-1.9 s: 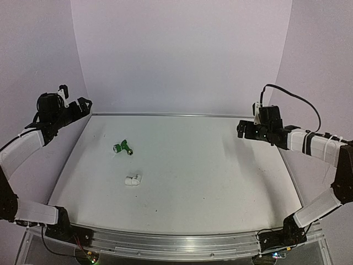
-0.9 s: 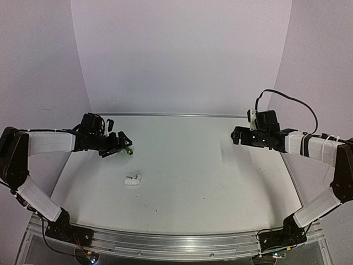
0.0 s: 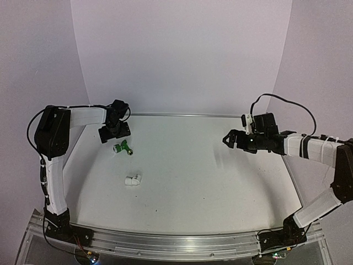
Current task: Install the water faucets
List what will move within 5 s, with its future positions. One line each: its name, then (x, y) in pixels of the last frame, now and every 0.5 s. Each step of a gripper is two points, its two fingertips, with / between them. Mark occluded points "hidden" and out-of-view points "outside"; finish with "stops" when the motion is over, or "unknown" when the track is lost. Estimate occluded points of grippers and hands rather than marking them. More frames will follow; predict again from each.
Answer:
green faucet: (124, 147) (125, 147) (128, 148) (132, 152) (144, 159) (152, 168) (153, 169) (153, 169) (155, 168) (157, 166) (160, 165)
left gripper: (108, 140)/(128, 136) (115, 145)/(126, 142) (119, 147)/(125, 145) (123, 150)/(129, 147) (138, 150)/(144, 148) (155, 153)/(161, 149) (153, 163)/(160, 159) (154, 165)/(161, 162) (156, 164)/(164, 162) (158, 162)/(166, 160) (162, 160)/(170, 158)
right gripper: (223, 140)/(231, 147) (222, 139)/(230, 147) (219, 141)/(229, 148) (213, 143)/(224, 149) (198, 151)/(209, 160) (187, 154)/(196, 164) (186, 157)/(195, 167) (179, 164)/(189, 172) (170, 168)/(179, 175) (164, 169)/(172, 174) (164, 168)/(168, 172)

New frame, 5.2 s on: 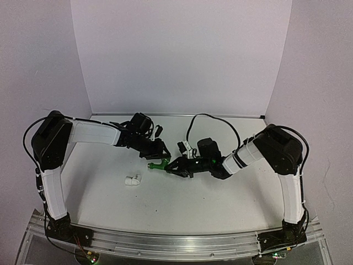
green faucet: (161, 165) (167, 161) (173, 153) (174, 153) (176, 151) (177, 144) (178, 139) (181, 140) (197, 148) (217, 134) (219, 135)
left gripper: (164, 159)/(171, 157) (164, 160)/(170, 157) (163, 160)/(165, 158) (163, 159)/(165, 155) (162, 156)/(166, 153) (164, 150)/(167, 146) (165, 146)/(168, 142) (162, 148)/(166, 144) (138, 168)/(152, 163) (125, 177)/(143, 177) (126, 176)/(144, 181)
right gripper: (164, 168)/(167, 172) (169, 166)/(172, 170) (174, 158)/(176, 162) (173, 155)/(175, 159) (173, 150)/(176, 154) (172, 145)/(175, 149) (172, 141)/(174, 145) (174, 142)/(176, 146) (194, 150)/(196, 153) (214, 136)/(216, 140) (217, 137)/(219, 141)

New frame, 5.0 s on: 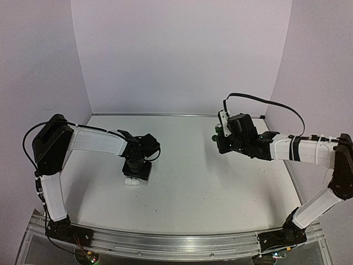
green faucet: (219, 135) (220, 134) (222, 131) (220, 132) (216, 139) (214, 139) (214, 140) stops
white pipe elbow fitting: (133, 180) (132, 181) hidden (124, 144) (124, 144) (126, 144) (132, 149) (140, 153) (142, 155) stops
left gripper: (126, 176)/(145, 181) (129, 175)/(141, 178) (128, 163)/(139, 164) (111, 139)/(126, 136) (116, 139)/(129, 136) (120, 143)/(132, 141) (127, 142)/(134, 140) (129, 143)/(142, 141) (138, 141)/(155, 142) (136, 147)/(152, 152) (138, 151)/(149, 155)
right gripper: (217, 137)/(219, 141) (217, 136)/(220, 139) (219, 134)/(221, 137) (216, 135)/(218, 139) (212, 141)/(214, 145) (210, 142)/(212, 146) (210, 143)/(212, 146) stops

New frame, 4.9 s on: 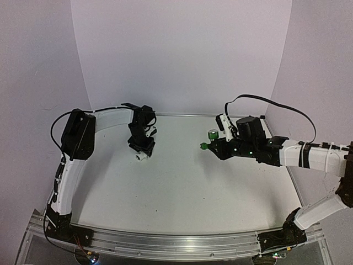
left gripper: (137, 151)/(150, 157) (140, 151)/(147, 150) (148, 151)/(155, 147) (149, 149)/(164, 151) (141, 150)/(155, 154) (135, 150)/(152, 153) (135, 149)/(150, 149) (135, 150)/(146, 148) (135, 152)/(143, 152) (133, 154)/(142, 154) (137, 153)/(149, 157)

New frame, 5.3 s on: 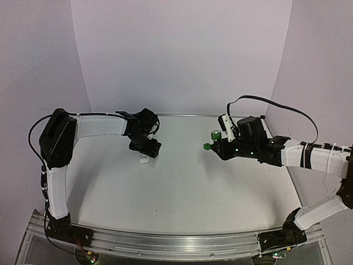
white pipe elbow fitting: (145, 157) (145, 157) (152, 164) (159, 171) (160, 175) stops
left gripper: (139, 152)/(154, 158) (138, 158)/(149, 162) (149, 168)/(158, 165) (158, 177)/(167, 168) (159, 182)/(167, 172) (154, 176)/(166, 170) (148, 165)/(164, 165) (152, 169)/(170, 167) (157, 177)/(173, 176) (157, 179)/(171, 178) (157, 180)/(170, 179)

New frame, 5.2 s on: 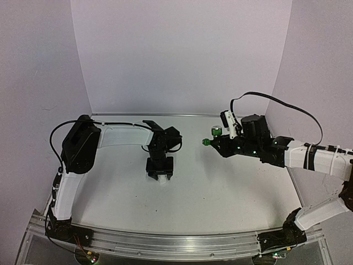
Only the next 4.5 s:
green faucet: (215, 138) (214, 138) (213, 138) (198, 131) (189, 121) (187, 115) (184, 112) (179, 108) (176, 106) (174, 103)
white pipe elbow fitting: (162, 176) (161, 171) (160, 163) (155, 132) (152, 113) (152, 104) (151, 103) (148, 102) (147, 101) (145, 99)
left gripper: (157, 180)/(169, 179) (157, 174)/(168, 174) (156, 166)/(166, 166) (155, 137)/(163, 132) (155, 121)/(160, 111) (155, 112)/(158, 101) (155, 111)/(158, 99) (154, 110)/(157, 98) (153, 109)/(156, 97) (152, 107)/(154, 95)
right gripper: (210, 141)/(211, 145) (210, 141)/(211, 145) (209, 141)/(210, 145) (197, 133)/(196, 138) (189, 122)/(186, 128) (186, 117)/(183, 122) (183, 112)/(180, 118) (179, 106)/(176, 113) (176, 104)/(173, 111) (173, 103)/(170, 109)

